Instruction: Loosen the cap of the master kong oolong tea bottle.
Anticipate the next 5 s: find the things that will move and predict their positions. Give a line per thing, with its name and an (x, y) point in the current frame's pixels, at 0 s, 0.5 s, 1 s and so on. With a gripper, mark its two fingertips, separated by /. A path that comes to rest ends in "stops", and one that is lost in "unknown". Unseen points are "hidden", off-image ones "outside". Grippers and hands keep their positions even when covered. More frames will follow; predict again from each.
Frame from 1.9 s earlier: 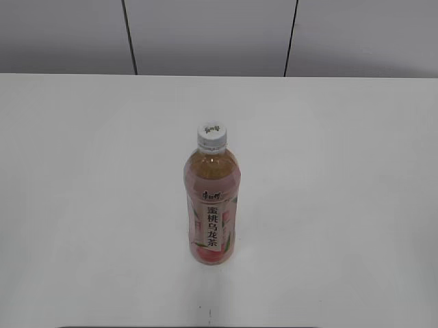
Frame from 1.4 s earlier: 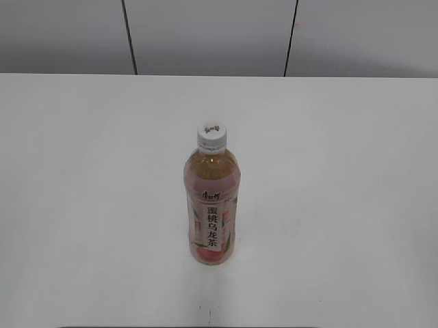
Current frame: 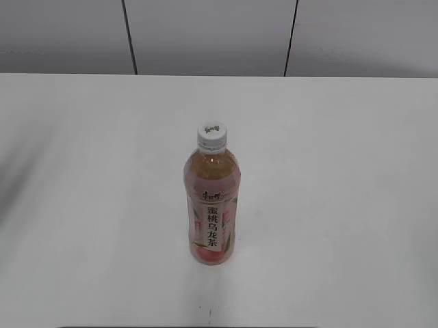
robot's left gripper: outside outside/(3, 38) (63, 78)/(92, 90) (104, 102)/(131, 121) (106, 155)/(130, 177) (125, 173)/(145, 202) (133, 177)/(151, 209) (146, 175)/(162, 212) (165, 152)/(181, 190) (170, 156)/(188, 191) (190, 161)/(207, 195)

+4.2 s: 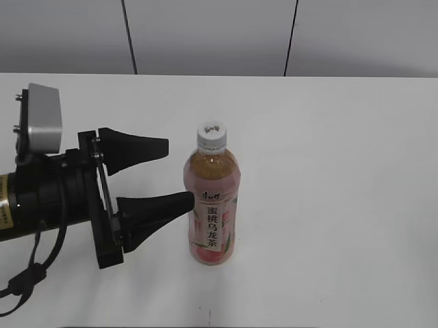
robot's left gripper: (172, 154)/(187, 194) (174, 167)/(191, 200) (195, 155)/(212, 190) (201, 163)/(216, 196) (219, 159)/(234, 194) (229, 152)/(246, 185) (229, 155)/(243, 181) stops

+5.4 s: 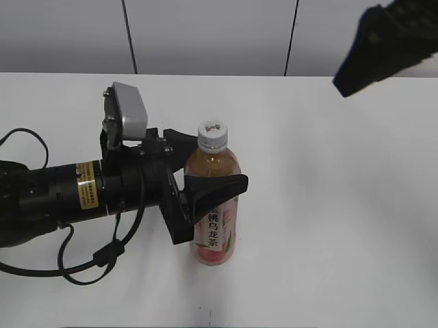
robot's right gripper: (344, 91)/(370, 77) (226, 70)/(256, 58) (185, 99)/(222, 82) (181, 128)/(217, 113) (189, 124)/(225, 109) (198, 140)/(232, 125) (203, 138)/(228, 127) (206, 138)/(225, 127) (211, 141)/(220, 124) (220, 143)/(212, 122) (224, 140)/(205, 123)

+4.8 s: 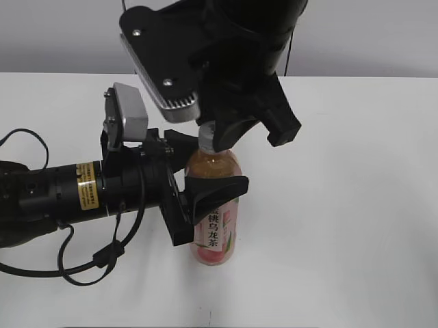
robot's right gripper: (223, 142)/(208, 122) (224, 139)/(200, 127) (218, 149)/(192, 125) (205, 145)/(197, 105) (195, 127)/(219, 95) (193, 135)/(224, 107) (204, 151)/(229, 129) (212, 148)/(222, 131) (221, 149)/(215, 128) (228, 144)/(206, 129) (226, 140)/(200, 131)

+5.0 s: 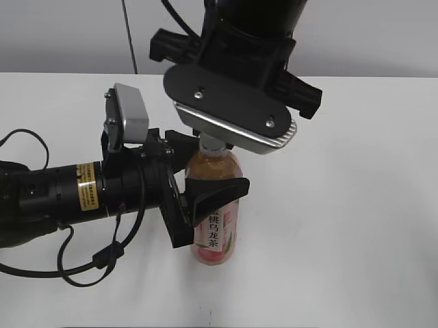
white bottle cap: (214, 135) (214, 135) (214, 135) (214, 135) (214, 133) (213, 130) (224, 127) (292, 119) (366, 128) (358, 199) (346, 220)
robot's right gripper: (226, 140)/(200, 131) (224, 138)/(198, 133) (223, 134)/(197, 132) (220, 133)/(195, 135) (220, 133)/(195, 135) (218, 128)/(192, 129) (225, 121)/(198, 118) (287, 91)/(265, 77) (373, 141)/(360, 125) (354, 201)/(353, 188) (340, 233)/(351, 218)

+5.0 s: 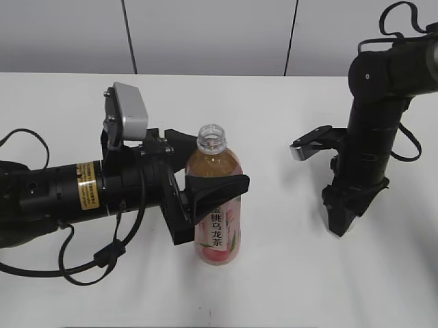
robot's left gripper: (229, 153)/(243, 179) (229, 153)/(243, 179) (229, 153)/(243, 179) (230, 154)/(246, 185) (230, 153)/(248, 189) (225, 123)/(245, 157) (215, 72)/(240, 106) (203, 51)/(229, 89) (178, 47)/(207, 86) outside outside
robot's right gripper: (339, 233)/(351, 217) (357, 207)/(385, 193) outside outside (302, 154)/outside outside stops

